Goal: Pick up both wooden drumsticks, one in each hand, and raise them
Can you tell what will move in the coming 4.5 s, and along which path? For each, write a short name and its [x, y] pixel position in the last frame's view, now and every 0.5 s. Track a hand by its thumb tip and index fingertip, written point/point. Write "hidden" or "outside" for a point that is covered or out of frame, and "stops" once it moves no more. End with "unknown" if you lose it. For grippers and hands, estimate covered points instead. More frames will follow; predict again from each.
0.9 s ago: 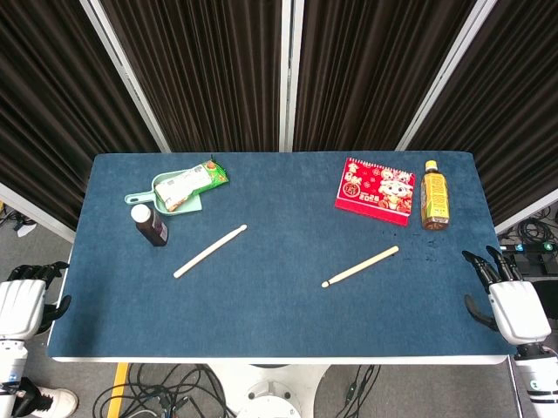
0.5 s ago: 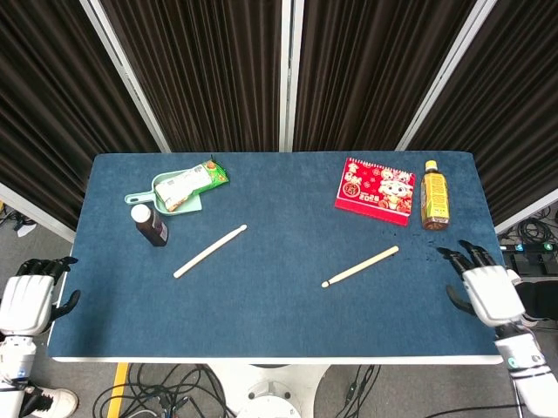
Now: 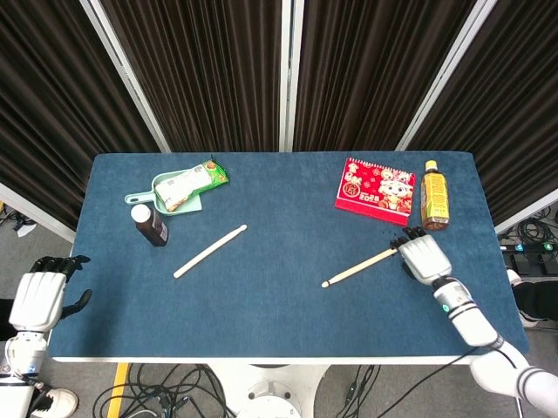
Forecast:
pale wooden drumstick: [210, 252] [210, 252] [210, 252] [210, 252] [210, 252] [210, 252] [210, 252] [208, 251] [225, 249] [269, 266]
tan wooden drumstick: [360, 266] [360, 266] [361, 264] [370, 247] [400, 227] [404, 230] [407, 233] [410, 239] [404, 254] [350, 275]
left robot hand: [90, 291]/[89, 259] [91, 291]/[90, 261] [98, 290]/[97, 261] [140, 284]/[144, 256] [187, 276]/[192, 247] [198, 273]/[196, 249] [202, 270]/[197, 252] [197, 269]/[195, 253] [206, 273]/[206, 253] [243, 292]/[248, 267]
right robot hand: [404, 265]/[391, 244] [385, 261]/[373, 243] [383, 258]/[372, 244] [399, 247]/[390, 229] [435, 232]/[428, 211] [437, 235]/[431, 215] [439, 237]/[433, 219] [440, 242]/[436, 226] [429, 259]/[425, 246] [359, 280]/[354, 268]

